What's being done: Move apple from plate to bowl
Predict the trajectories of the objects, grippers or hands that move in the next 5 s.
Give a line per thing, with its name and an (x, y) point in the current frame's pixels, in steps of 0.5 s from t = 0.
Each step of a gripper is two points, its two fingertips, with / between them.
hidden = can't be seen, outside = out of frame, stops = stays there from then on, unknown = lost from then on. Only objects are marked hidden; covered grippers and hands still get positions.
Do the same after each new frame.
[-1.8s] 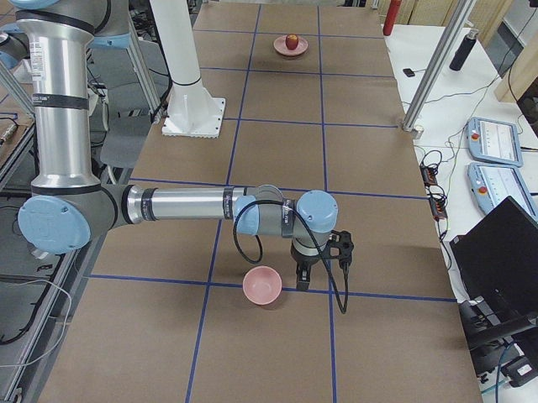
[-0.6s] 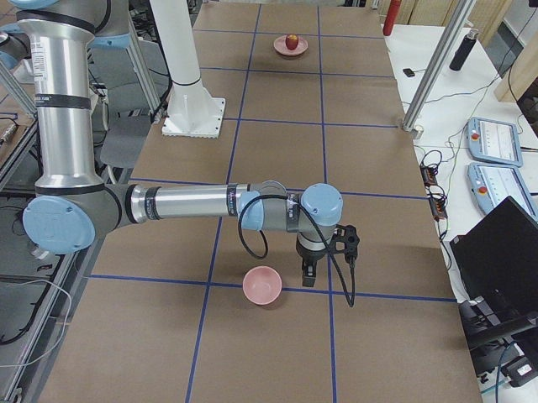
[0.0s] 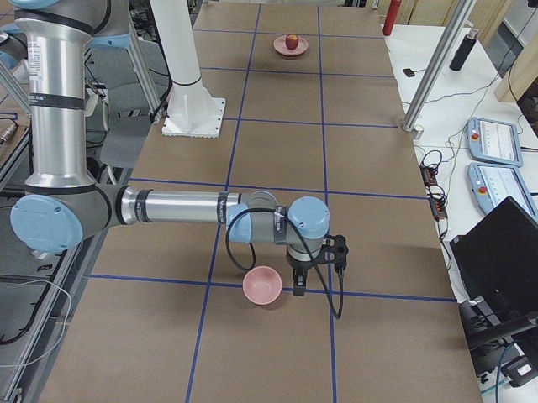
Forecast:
pink bowl: (262, 285) hidden hidden hidden hidden (262, 285) (276, 259) (315, 206) (325, 152) (325, 105) (316, 109)
robot's right gripper: (296, 259)/(296, 290) (270, 269)/(270, 299) (259, 279)/(259, 309) (260, 284)/(260, 313) (266, 286)/(266, 316) (264, 288)/(265, 310) (272, 282)/(272, 283) (317, 229)/(317, 230) (341, 161)/(341, 162) (326, 119)/(326, 120) (310, 116)/(310, 117)

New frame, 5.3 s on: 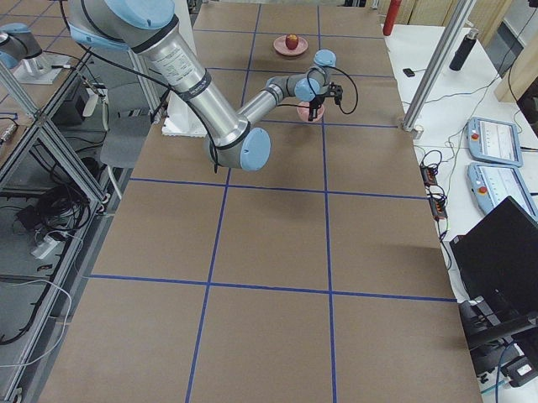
robot's left gripper: outside outside outside outside/(313, 3) (302, 11)/(302, 19) (299, 21)/(298, 29) (300, 26)/(299, 34) (299, 28)/(298, 36) stops
robot's right gripper: (310, 120)/(310, 121) (309, 123)/(309, 123) (316, 101)/(315, 115) (327, 109)/(325, 128) (327, 131)/(327, 151) (324, 138)/(325, 158) stops

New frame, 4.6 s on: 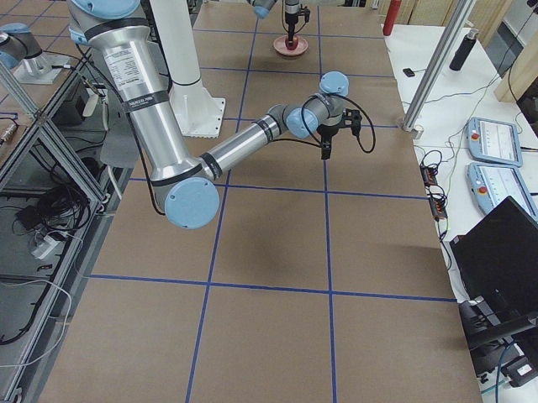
red apple: (292, 42) (297, 46) (303, 51) (308, 55) (311, 83) (312, 104) (311, 108) (310, 112) stops
robot's left gripper: (296, 34)/(295, 41) (296, 30)/(295, 36) (306, 28)/(307, 34) (310, 49)/(315, 56) (318, 78)/(324, 86) (313, 96)/(319, 105) (309, 101)/(315, 110) stops
robot's right gripper: (324, 138)/(324, 158) (324, 137)/(325, 157) (328, 141)/(328, 162) (328, 160)/(330, 181) (327, 166)/(330, 188) stops

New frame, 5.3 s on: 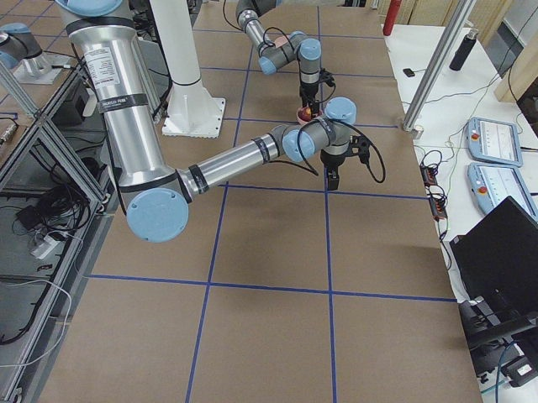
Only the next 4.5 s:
robot's left gripper: (309, 103)/(317, 113) (309, 102)/(317, 112) (319, 83)/(323, 93) (327, 44)/(326, 56) (338, 3)/(334, 14) outside outside outside stops
robot's right gripper: (327, 167)/(330, 188) (328, 167)/(331, 189) (333, 167)/(336, 189) (337, 176)/(340, 198) (344, 206)/(348, 230) (338, 240)/(339, 269) (325, 234)/(323, 264) (318, 234)/(315, 264) (307, 247)/(303, 277) (305, 248)/(302, 278)

